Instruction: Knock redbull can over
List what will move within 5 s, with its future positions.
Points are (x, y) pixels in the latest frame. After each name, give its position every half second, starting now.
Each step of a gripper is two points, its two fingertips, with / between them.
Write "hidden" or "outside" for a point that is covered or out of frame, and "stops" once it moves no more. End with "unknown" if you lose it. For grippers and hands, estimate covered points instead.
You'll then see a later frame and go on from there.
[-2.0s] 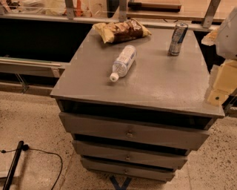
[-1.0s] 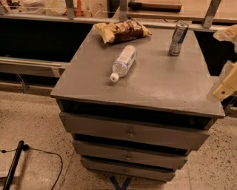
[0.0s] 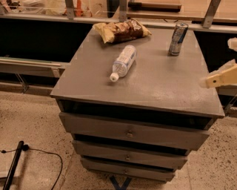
robot gripper with yellow fingers: (200, 82)/(229, 43) (193, 79)/(225, 49) (188, 69)/(225, 44) (187, 68)/(224, 45) (179, 65)/(214, 47) (171, 61)/(208, 46) (167, 56)/(204, 42) (164, 52)/(200, 37) (162, 48)/(196, 33) (164, 46)/(190, 33) (170, 42)/(185, 35)

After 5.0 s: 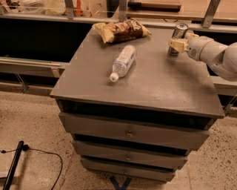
silver and blue Red Bull can: (178, 39) (186, 30) (193, 20) (188, 36) (180, 47) (172, 54) (167, 58) (165, 60) (163, 59) (160, 59) (156, 58)
robot gripper with yellow fingers: (170, 42)/(185, 35) (177, 35)/(190, 23) (184, 28)/(196, 11) (182, 49)/(188, 26) (176, 60)/(176, 37) (169, 65)/(166, 44) (165, 68)/(161, 47) (164, 71)/(159, 50) (162, 70)/(157, 49) (163, 72)/(159, 42) (164, 73)/(161, 34)

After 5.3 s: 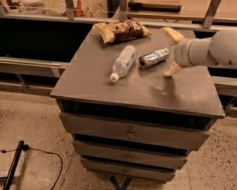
robot gripper with yellow fingers: (165, 75)/(162, 29) (166, 75)/(162, 28) (166, 75)/(162, 28) (166, 75)/(162, 28) (166, 75)/(162, 28) (166, 75)/(162, 28) (166, 75)/(162, 28) (166, 75)/(162, 28) (166, 75)/(162, 28) (166, 75)/(162, 28) (169, 74)/(168, 25)

